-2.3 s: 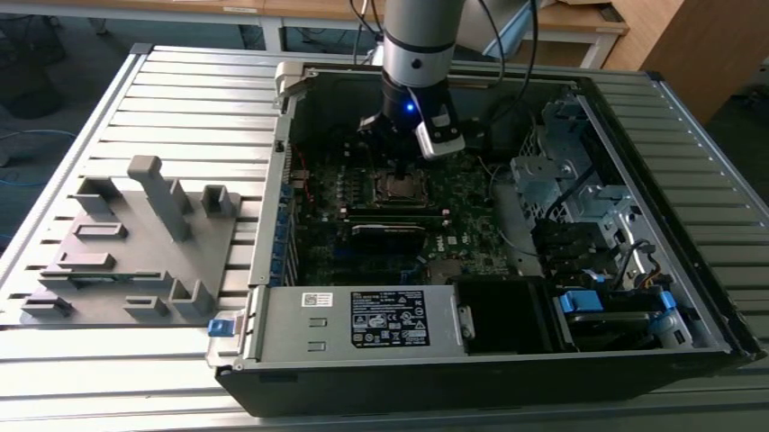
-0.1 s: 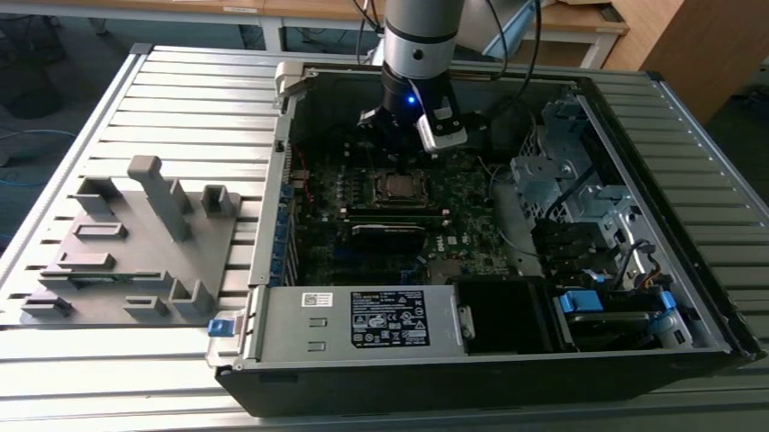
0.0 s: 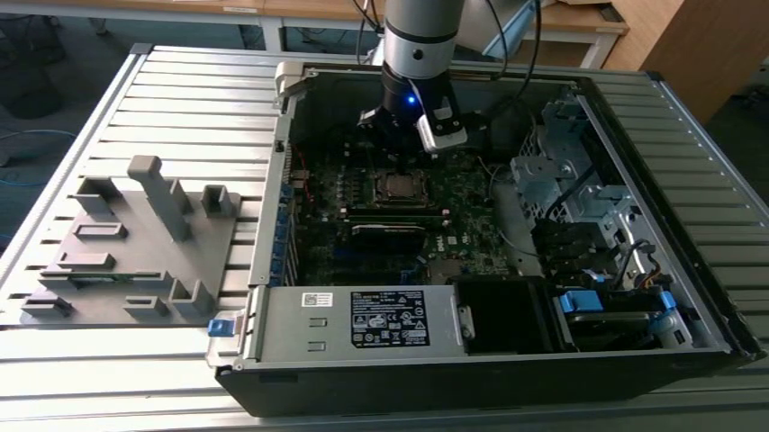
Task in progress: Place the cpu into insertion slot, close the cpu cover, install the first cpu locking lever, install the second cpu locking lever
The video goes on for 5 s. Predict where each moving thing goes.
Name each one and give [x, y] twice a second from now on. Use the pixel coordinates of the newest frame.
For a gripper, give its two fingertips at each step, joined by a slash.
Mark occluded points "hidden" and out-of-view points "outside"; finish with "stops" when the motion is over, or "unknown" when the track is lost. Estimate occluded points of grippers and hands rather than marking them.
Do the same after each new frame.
gripper: [403, 172]/[403, 172] [402, 172]/[402, 172] [397, 172]/[396, 172] [391, 173]/[391, 173] [388, 173]/[388, 173] [388, 172]/[388, 172] [389, 169]/[389, 169] stops

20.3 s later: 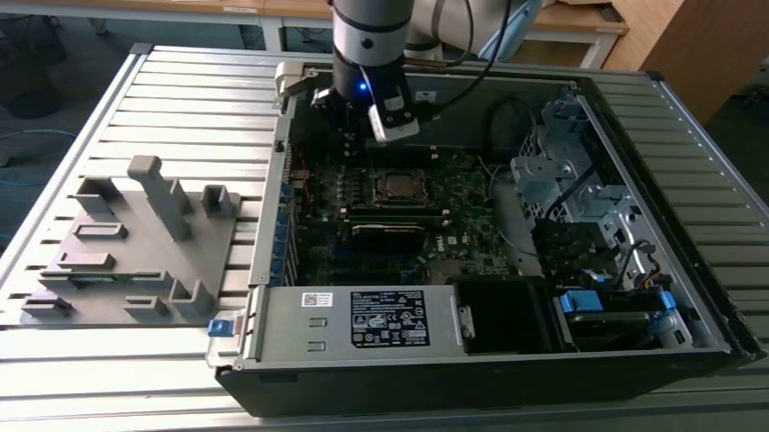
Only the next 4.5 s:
metal CPU locking lever: [369, 156] [369, 156] [369, 156] [369, 156] [370, 156] [372, 155] [378, 154] [387, 157] [393, 160] [393, 160]
gripper: [361, 151]/[361, 151] [361, 151]/[360, 151] [360, 148]/[359, 148] [359, 145]/[359, 145] [359, 143]/[359, 143] [362, 143]/[362, 143] [371, 143]/[371, 143] [383, 143]/[383, 143] [396, 144]/[396, 144] [399, 144]/[399, 144]

